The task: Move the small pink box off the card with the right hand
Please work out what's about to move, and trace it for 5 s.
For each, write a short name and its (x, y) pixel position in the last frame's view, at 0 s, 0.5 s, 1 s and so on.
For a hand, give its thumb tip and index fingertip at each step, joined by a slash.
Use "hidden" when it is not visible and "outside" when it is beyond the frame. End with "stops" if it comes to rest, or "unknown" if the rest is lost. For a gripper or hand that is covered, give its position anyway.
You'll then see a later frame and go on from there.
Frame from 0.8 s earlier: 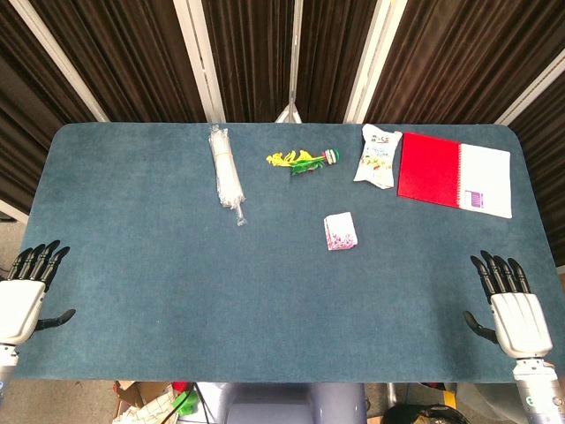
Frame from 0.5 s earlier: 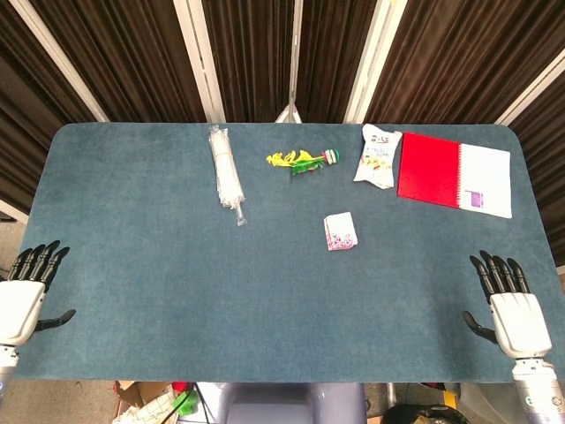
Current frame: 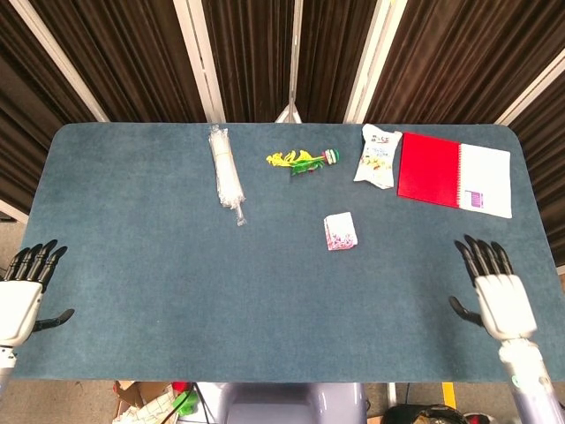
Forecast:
small pink patterned box: (341, 231) (341, 231) (341, 231) (341, 231) (341, 231) (341, 231) (335, 237) (340, 235) (365, 238) (369, 240) (370, 242)
left robot hand: (73, 310)/(66, 246) (69, 307)/(59, 244) (64, 303)/(54, 239) (66, 301)/(57, 238) (68, 305)/(59, 241) (70, 306)/(61, 242) stops
right robot hand: (450, 298)/(456, 241) (393, 267)/(386, 210) (353, 259)/(342, 207) (349, 258)/(339, 209) (343, 255)/(335, 208) (343, 254)/(333, 208) (338, 255)/(332, 216) (344, 254)/(337, 213) (368, 258)/(364, 216) (370, 261)/(366, 220) (372, 262)/(368, 221)

